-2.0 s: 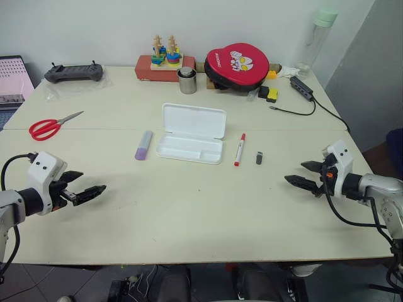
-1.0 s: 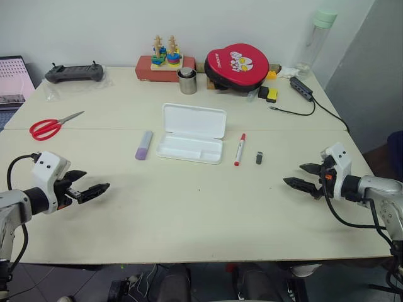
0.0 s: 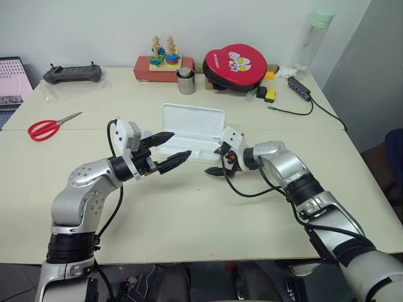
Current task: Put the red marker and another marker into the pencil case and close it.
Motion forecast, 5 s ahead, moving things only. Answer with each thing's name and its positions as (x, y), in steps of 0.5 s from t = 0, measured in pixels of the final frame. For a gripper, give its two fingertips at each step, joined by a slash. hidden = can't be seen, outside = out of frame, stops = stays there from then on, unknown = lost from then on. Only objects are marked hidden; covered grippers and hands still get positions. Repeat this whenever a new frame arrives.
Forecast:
translucent white pencil case: (192, 133) (195, 133) (197, 133) (187, 151) (181, 167) stops
red and white marker: (240, 150) (240, 150) (240, 150) (240, 150) (240, 150) (240, 150) (240, 150) (240, 150) (237, 145) (179, 144) (190, 176)
left gripper: (174, 133)/(191, 152) (168, 133)/(187, 150) (162, 132)/(182, 149) (163, 138)/(181, 157) (167, 142)/(183, 163) (178, 131)/(195, 153) (189, 120)/(206, 142) (191, 117)/(208, 139) (187, 116)/(205, 137) (141, 159)/(159, 177) (130, 159)/(152, 177)
right gripper: (213, 152)/(204, 171) (209, 154)/(203, 167) (205, 157)/(201, 163) (200, 165)/(197, 177) (196, 167)/(193, 187) (218, 159)/(208, 171) (240, 151)/(224, 154) (242, 148)/(230, 150) (241, 144)/(234, 147) (186, 143)/(183, 150) (192, 172)/(191, 179)

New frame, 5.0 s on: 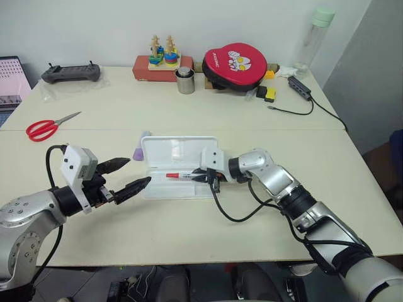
purple highlighter marker: (144, 145) (144, 145) (144, 145) (144, 145) (142, 146) (133, 118) (158, 156) (171, 180) (171, 185) (172, 187) (173, 188)
left gripper: (130, 159)/(152, 177) (131, 157)/(153, 171) (133, 156)/(154, 165) (135, 154)/(154, 159) (135, 151)/(146, 154) (123, 126)/(136, 129) (148, 154)/(151, 163) (162, 171)/(160, 184) (162, 176)/(159, 190) (188, 159)/(189, 179) (226, 131)/(233, 161)
right gripper: (192, 172)/(191, 179) (190, 143)/(184, 157) (189, 113)/(176, 136) (186, 90)/(168, 120) (186, 91)/(169, 121) (193, 101)/(180, 131) (207, 114)/(196, 145) (215, 125)/(203, 156) (215, 126)/(203, 156) (240, 127)/(225, 149) (273, 133)/(253, 143)

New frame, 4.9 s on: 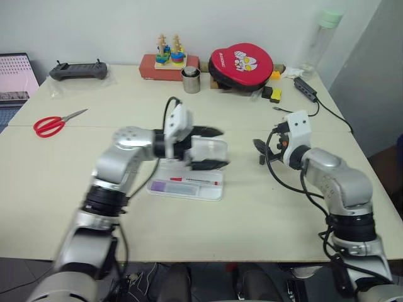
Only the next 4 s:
translucent white pencil case: (185, 167) (185, 167) (185, 167) (179, 169) (182, 168) (185, 167) (184, 171) (183, 177) (183, 182)
purple highlighter marker: (173, 188) (173, 188) (173, 188) (165, 191) (168, 190) (171, 189) stops
small dark eraser: (259, 158) (259, 158) (258, 158) (246, 147) (230, 167) (213, 187) (209, 194) stops
left gripper: (224, 133)/(229, 163) (237, 126)/(251, 151) (233, 123)/(247, 147) (207, 131)/(220, 157) (187, 143)/(200, 169) (168, 154)/(180, 181) (156, 150)/(171, 175) (144, 141)/(164, 162) (141, 142)/(161, 162)
right gripper: (275, 128)/(253, 140) (266, 154)/(251, 154) (262, 155)/(254, 156) (251, 143)/(242, 147) (230, 161)/(223, 170) (209, 178)/(203, 194) (204, 167)/(197, 185) (202, 156)/(196, 165) (200, 162)/(195, 167)

